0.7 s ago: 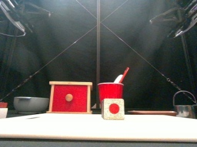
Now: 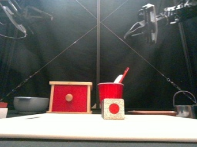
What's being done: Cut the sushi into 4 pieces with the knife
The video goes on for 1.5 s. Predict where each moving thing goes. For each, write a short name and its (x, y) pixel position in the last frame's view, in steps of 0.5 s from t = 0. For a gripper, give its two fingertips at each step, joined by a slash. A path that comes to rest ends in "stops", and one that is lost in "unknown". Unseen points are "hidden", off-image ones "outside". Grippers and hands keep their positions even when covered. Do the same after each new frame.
left gripper: (52, 19)/(52, 19) (57, 30)/(57, 30) (61, 38)/(61, 38) (61, 39)/(61, 38)
right gripper: (125, 38)/(125, 38) (120, 56)/(125, 60) (117, 64)/(126, 73) (117, 68)/(125, 79)

